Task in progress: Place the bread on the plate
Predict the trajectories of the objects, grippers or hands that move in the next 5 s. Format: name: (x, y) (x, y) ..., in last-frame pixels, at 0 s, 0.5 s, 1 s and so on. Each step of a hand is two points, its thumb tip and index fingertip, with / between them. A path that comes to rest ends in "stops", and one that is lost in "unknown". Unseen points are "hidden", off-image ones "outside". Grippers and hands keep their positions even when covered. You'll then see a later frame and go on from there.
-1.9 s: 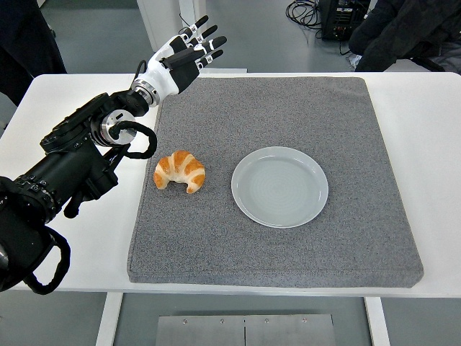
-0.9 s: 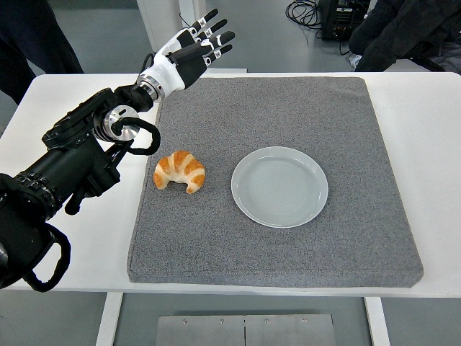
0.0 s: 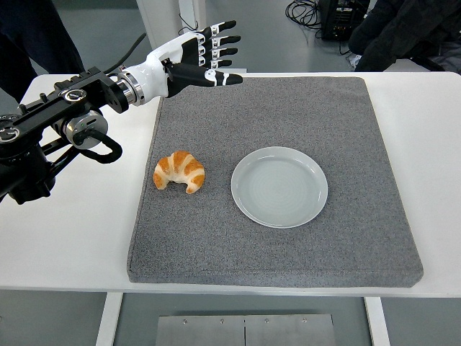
white and black robot hand: (241, 79)/(235, 23) (231, 114)/(238, 39) (191, 148)/(212, 76) (168, 173)/(201, 107) (166, 186)/(205, 127) (169, 189)/(208, 134) (170, 186)/(209, 133) (175, 190)/(212, 137) (182, 185)/(218, 131) (179, 185)/(215, 131) (183, 180)/(205, 156)

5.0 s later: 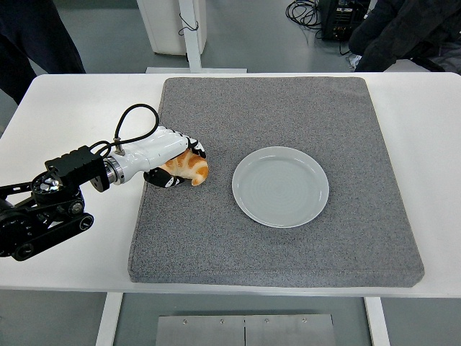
croissant: (184, 166) (187, 168) (196, 111) (209, 71) (243, 55) (293, 105) (315, 140) (314, 168) (297, 192) (293, 190) (289, 189)
white and black robot hand: (183, 180)/(205, 156) (186, 183)/(208, 161) (195, 127)/(218, 103) (209, 89)/(234, 62) (241, 74)/(270, 46) (288, 121)/(320, 99) (307, 153)/(341, 136) (305, 177)/(338, 164) (287, 199)/(318, 189) (284, 197)/(314, 186) (278, 197)/(327, 168)

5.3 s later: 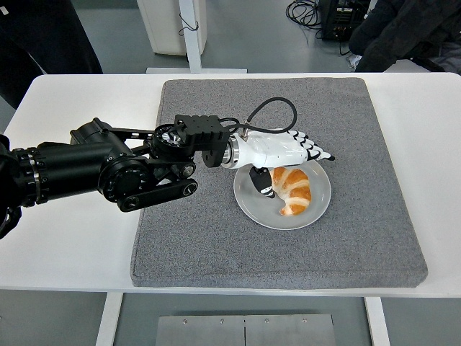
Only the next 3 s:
white and black robot hand: (274, 196)/(333, 159) (293, 160)/(356, 101) (290, 112)/(333, 34) (260, 52)/(262, 3) (235, 18)/(212, 0) (231, 37)/(205, 13) (222, 47)/(195, 24)

